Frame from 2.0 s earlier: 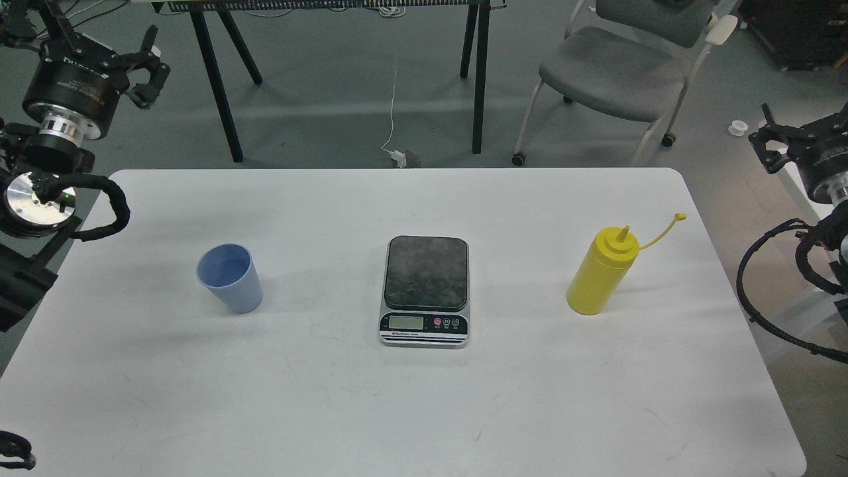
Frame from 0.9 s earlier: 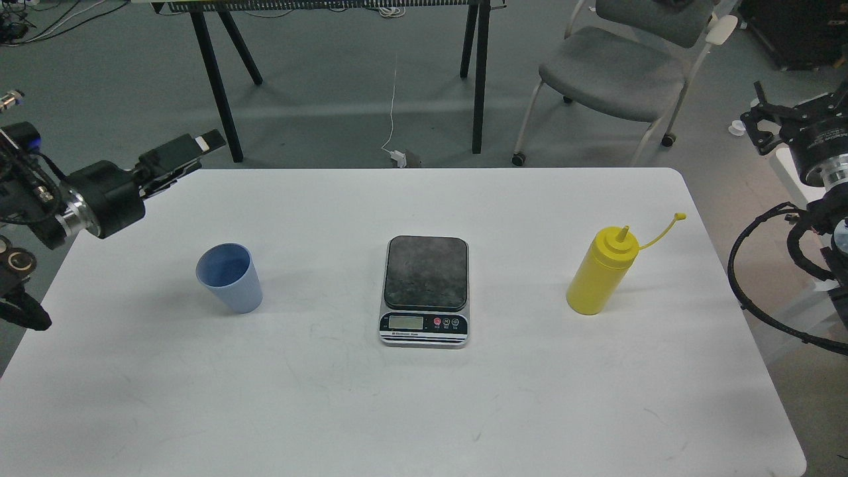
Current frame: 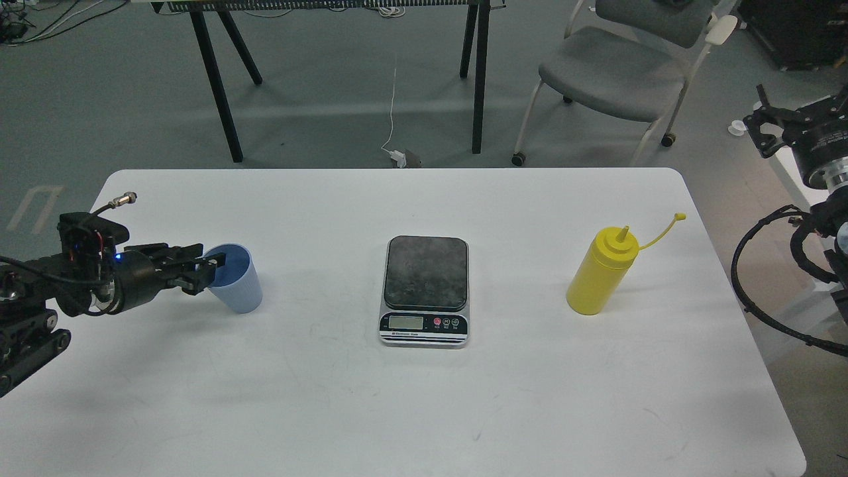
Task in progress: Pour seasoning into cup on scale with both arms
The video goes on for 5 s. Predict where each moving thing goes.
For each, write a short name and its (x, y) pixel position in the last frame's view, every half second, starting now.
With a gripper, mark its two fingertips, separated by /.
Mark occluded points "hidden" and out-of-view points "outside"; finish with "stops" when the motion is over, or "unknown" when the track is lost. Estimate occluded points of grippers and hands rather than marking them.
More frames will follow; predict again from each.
blue plastic cup: (233, 278) (265, 237) (407, 244) (429, 256) stops
yellow squeeze bottle: (603, 270) (603, 270) (603, 270) (603, 270) (603, 270) (603, 270) (603, 270) (605, 263) (606, 258) (629, 223) (716, 51)
robot's left gripper: (216, 254)/(214, 254) (252, 209)/(251, 208) (413, 211)/(412, 210) (433, 242)/(408, 219) (431, 96)/(399, 116) outside/(318, 1) outside/(279, 8) outside/(273, 14) outside/(274, 16) outside/(273, 16) outside/(254, 25)
robot's right gripper: (846, 50)/(766, 82) outside/(778, 81) outside/(803, 86) outside/(807, 84) outside/(779, 163) (708, 280)/(648, 300) (650, 284)/(593, 296) (647, 260)/(592, 271) (630, 245)/(582, 254) (639, 207)/(614, 212) (722, 18)/(694, 42)

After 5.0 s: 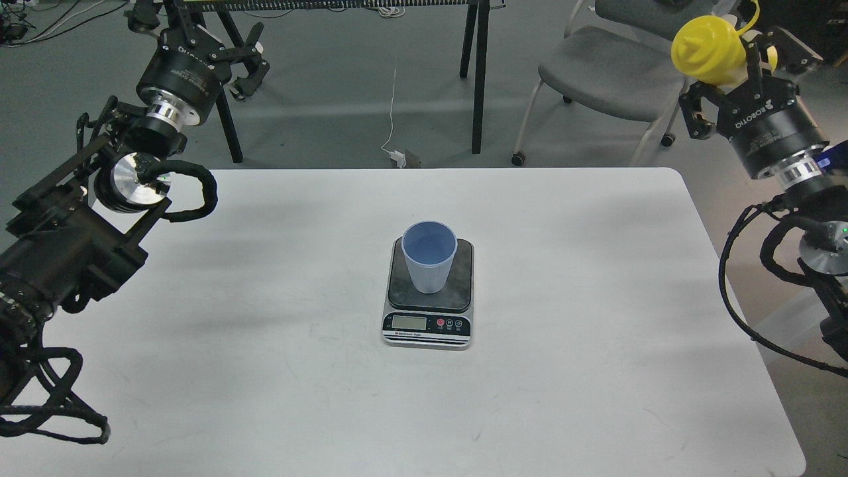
yellow squeeze bottle: (722, 52) (565, 38) (467, 117) (440, 158) (486, 108) (576, 111) (653, 181) (633, 238) (617, 263) (615, 278) (615, 278)
robot's left gripper: outside/(254, 25) (188, 33)/(247, 77) (187, 36)/(245, 79) (186, 36)/(245, 80) (185, 36)/(244, 79) (188, 37)/(247, 80) (187, 36)/(246, 79) (187, 36)/(246, 80) (194, 39)/(251, 83) (195, 38)/(252, 81) (187, 33)/(246, 77)
robot's right gripper: (725, 24)/(696, 47) (520, 38)/(527, 52) (434, 134)/(450, 129) (412, 178)/(427, 171) (442, 121)/(455, 126) (585, 55)/(573, 79) (680, 150)/(654, 162) (639, 222)/(613, 227) (625, 249)/(594, 255) (640, 271)/(586, 281) (693, 317)/(635, 334)

